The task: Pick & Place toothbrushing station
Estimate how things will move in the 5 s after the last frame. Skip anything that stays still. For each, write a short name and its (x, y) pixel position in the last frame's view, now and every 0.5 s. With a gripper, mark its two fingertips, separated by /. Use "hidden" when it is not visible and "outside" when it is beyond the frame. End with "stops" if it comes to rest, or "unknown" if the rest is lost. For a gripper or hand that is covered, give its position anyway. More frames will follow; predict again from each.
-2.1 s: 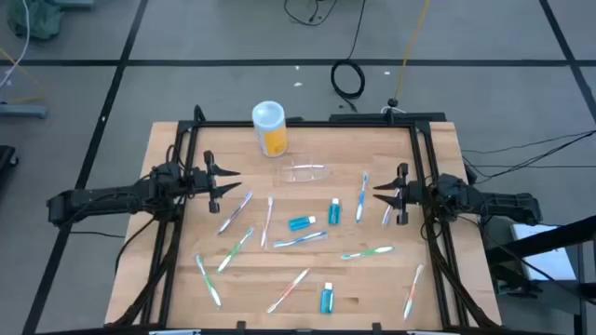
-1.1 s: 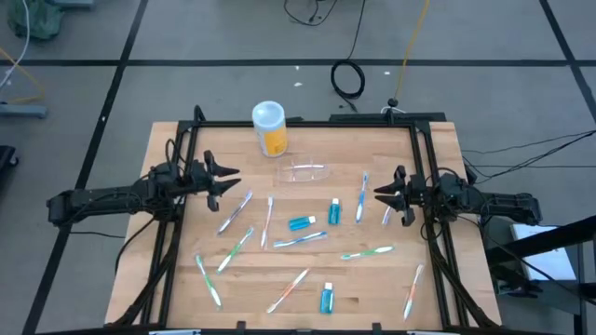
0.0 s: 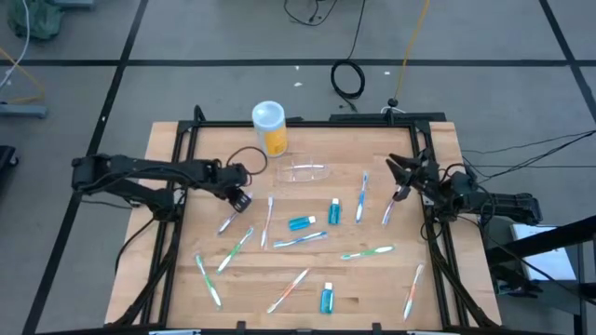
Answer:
purple and white toothbrush: (236, 212) (237, 209) (239, 207) (272, 178) (282, 161) (287, 150) (287, 154) (287, 155) (288, 154) stops
robot's left gripper: (236, 194)/(241, 199) (241, 202)/(246, 206) (244, 202)/(244, 203) (279, 171)/(279, 171) (291, 136)/(291, 137) (290, 140)/(291, 140) (289, 143)/(291, 144) (286, 143)/(289, 145) (279, 144)/(287, 150) (283, 163)/(288, 172) (304, 185)/(306, 196)

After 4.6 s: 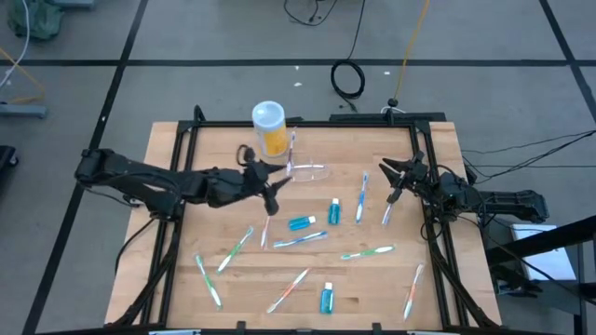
small blue mouthwash bottle: (302, 222) (302, 222) hidden hidden (302, 222) (302, 220) (303, 216) (302, 205) (300, 186) (297, 174) (290, 173)
robot's left gripper: (288, 168)/(293, 178) (305, 189)/(307, 200) (301, 214)/(301, 224) (300, 213)/(300, 229) (298, 217)/(299, 230) (298, 216)/(299, 225) (298, 215)/(299, 224) (298, 200)/(300, 210) (297, 174)/(300, 184) (295, 170)/(299, 181) (280, 157)/(284, 168)
robot's right gripper: (377, 168)/(380, 164) (377, 168)/(380, 164) (377, 168)/(380, 164) (377, 168)/(380, 164) (377, 169)/(379, 164) (377, 169)/(379, 164) (377, 169)/(379, 164) (378, 166)/(381, 162) (380, 169)/(382, 163) (346, 191)/(345, 180) (324, 182)/(324, 165)

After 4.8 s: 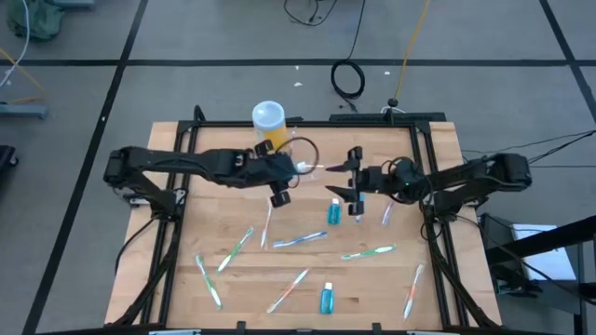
small blue mouthwash bottle: (292, 170) (287, 178) (284, 183) (285, 185) (286, 185) (286, 185) (289, 187) (297, 201) (296, 181) (300, 166) (304, 164)
robot's left gripper: (287, 165)/(291, 176) (281, 170)/(283, 181) (286, 180)/(288, 191) (286, 180)/(287, 191) (286, 180)/(287, 191) (286, 180)/(287, 191) (287, 178)/(288, 193) (269, 166)/(273, 183) (250, 160)/(256, 176) stops
robot's right gripper: (327, 184)/(327, 168) (311, 183)/(311, 166) (297, 192)/(294, 176) (294, 188)/(291, 173) (294, 187)/(293, 177) (294, 186)/(293, 179) (296, 188)/(295, 182) (304, 199)/(303, 193) (304, 180)/(302, 174) (303, 163)/(302, 158) (308, 156)/(308, 151)

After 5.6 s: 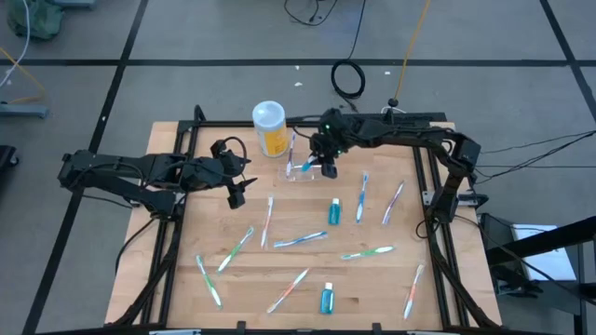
small blue mouthwash bottle: (308, 163) (313, 166) (319, 169) stops
blue and white toothbrush: (361, 196) (361, 196) (361, 196) (361, 196) (361, 196) (361, 196) (361, 196) (361, 196) (363, 196) (362, 182) (353, 147)
robot's right gripper: (309, 164)/(309, 159) (314, 166)/(314, 161) (322, 170)/(322, 165) (318, 168)/(318, 162) (315, 166)/(315, 159) (315, 159)/(315, 150) (345, 179)/(349, 171) (363, 181)/(370, 175) (360, 184)/(368, 180) (362, 182)/(363, 181) (351, 142)/(351, 142)

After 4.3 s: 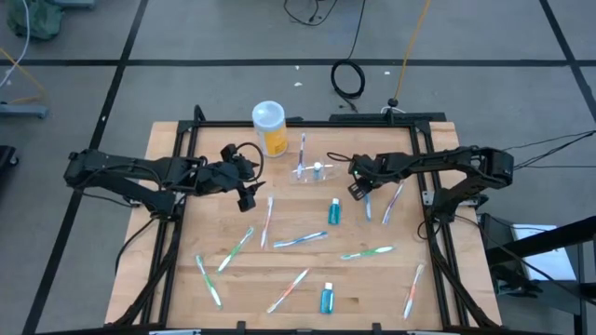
blue and white toothbrush: (366, 196) (357, 161) (341, 136) (328, 138) (324, 145) (330, 147) (335, 151) (336, 156) (335, 154) stops
robot's right gripper: (363, 184)/(366, 181) (353, 169)/(353, 168) (349, 118)/(349, 118) (327, 128)/(327, 128) (325, 133)/(325, 133) (329, 142)/(329, 142) (338, 141)/(338, 141) (340, 151)/(340, 151) (338, 152)/(342, 148) (333, 161)/(340, 153) (354, 174)/(361, 166)

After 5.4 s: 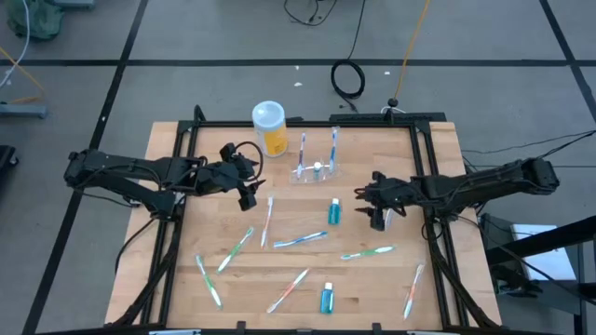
green and white toothbrush: (236, 249) (236, 249) (236, 249) (236, 249) (238, 234) (244, 195) (260, 165) (273, 154) (281, 153) (282, 155) (283, 158)
robot's left gripper: (259, 164)/(266, 180) (263, 196)/(266, 211) (238, 223)/(247, 235) (239, 233)/(248, 244) (243, 232)/(246, 236) (256, 193)/(256, 193) (265, 145)/(265, 145) (291, 146)/(292, 146) (293, 144)/(294, 145) (285, 149)/(286, 150) (288, 153)/(289, 154)
robot's right gripper: (354, 209)/(355, 199) (346, 206)/(346, 195) (343, 201)/(343, 190) stops

